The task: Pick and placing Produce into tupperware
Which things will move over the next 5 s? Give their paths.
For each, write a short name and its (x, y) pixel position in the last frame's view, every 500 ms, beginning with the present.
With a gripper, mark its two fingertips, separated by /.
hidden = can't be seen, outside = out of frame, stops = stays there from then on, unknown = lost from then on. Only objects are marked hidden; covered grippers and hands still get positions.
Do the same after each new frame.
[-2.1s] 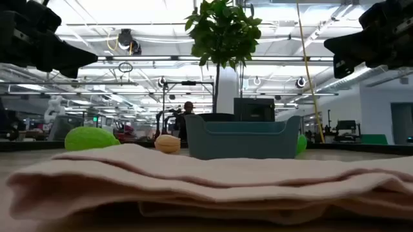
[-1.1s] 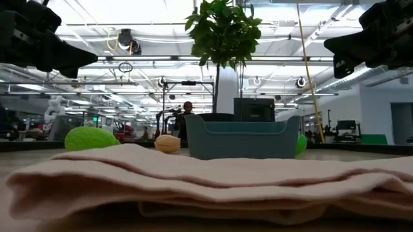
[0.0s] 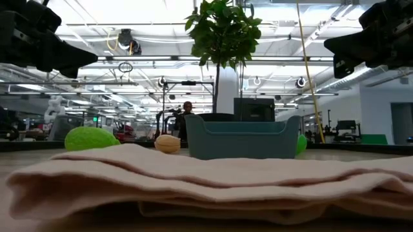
robot's left gripper: (97, 58)/(95, 57) (97, 58)/(95, 57) (97, 58)/(95, 57) (97, 57)/(95, 56) (98, 42)/(97, 41) (99, 37)/(98, 36) (110, 30)/(109, 29) (124, 31)/(123, 29) (130, 45)/(128, 43) (118, 55)/(116, 54) (110, 55)/(107, 53)
robot's right gripper: (325, 49)/(325, 49) (325, 49)/(325, 49) (325, 49)/(325, 49) (325, 49)/(325, 49) (325, 43)/(325, 43) (325, 42)/(325, 42) (325, 42)/(325, 42) (325, 39)/(325, 39) stops

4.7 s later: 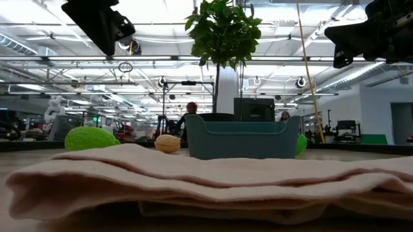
bumpy green toy fruit: (91, 140) (91, 140) (91, 140) (91, 140) (91, 140) (91, 140) (91, 140) (92, 140) (92, 140) (92, 134) (106, 96)
robot's left gripper: (112, 56)/(109, 54) (112, 55)/(109, 54) (118, 60)/(97, 43) (120, 92)/(87, 79) (118, 121)/(79, 108) (120, 127)/(83, 121) (113, 145)/(74, 144) (113, 154)/(75, 158) (107, 154)/(83, 157) (102, 148)/(74, 150) (118, 107)/(94, 103)

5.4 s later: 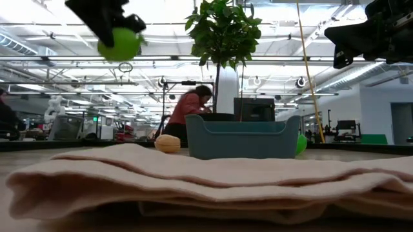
bumpy green toy fruit: (119, 44) (136, 26) (158, 19) (180, 31) (197, 40) (220, 57) (229, 87) (231, 102) (232, 113) (232, 121) (232, 123)
robot's left gripper: (132, 57)/(113, 47) (144, 22)/(128, 7) (174, 30)/(165, 15) (192, 48)/(184, 33) (203, 49)/(197, 33) (225, 70)/(223, 57) (236, 101)/(235, 95) (239, 108)/(241, 105) (238, 125)/(238, 126) (235, 130)/(238, 128) (236, 129)/(240, 128)

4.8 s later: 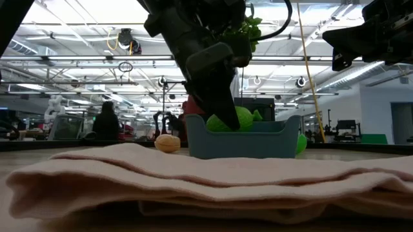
bumpy green toy fruit: (231, 122) (232, 124) (234, 128) (235, 133) (232, 135) (231, 137) (232, 137) stops
robot's left gripper: (234, 131)/(238, 128) (235, 133)/(242, 132) (237, 134)/(245, 135) (237, 141)/(244, 143) (232, 145)/(237, 147) (232, 146)/(237, 147) (234, 147)/(237, 146) (234, 147)/(237, 147) (235, 142)/(238, 142) (231, 115)/(231, 115) (232, 102)/(232, 101)

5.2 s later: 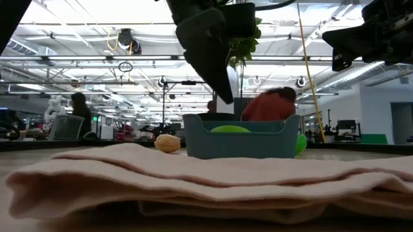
robot's left gripper: (232, 102)/(231, 102) (212, 84)/(212, 83) (190, 32)/(190, 31) (162, 26)/(162, 25) (143, 47)/(143, 47) (135, 57)/(135, 57) (135, 59)/(134, 58) (135, 59)/(134, 59) (134, 62)/(134, 62) stops
robot's right gripper: (323, 43)/(323, 43) (323, 43)/(323, 43) (323, 43)/(323, 43) (323, 43)/(323, 43) (323, 43)/(323, 43) (321, 47)/(321, 47) (307, 37)/(307, 37) (288, 46)/(288, 46) (283, 56)/(283, 60) (280, 75)/(278, 78) (289, 87)/(285, 93)

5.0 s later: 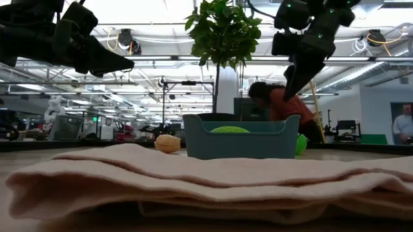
robot's left gripper: (134, 63)/(134, 63) (134, 66)/(133, 66) (132, 72)/(132, 72) stops
robot's right gripper: (289, 87)/(285, 93) (298, 103)/(286, 105) (304, 108)/(283, 107) (305, 120)/(279, 115) (301, 120)/(276, 115) (298, 126)/(275, 120) (302, 135)/(278, 126) (301, 135)/(278, 127) (302, 145)/(279, 137) (300, 145)/(279, 137) (299, 144)/(283, 138)

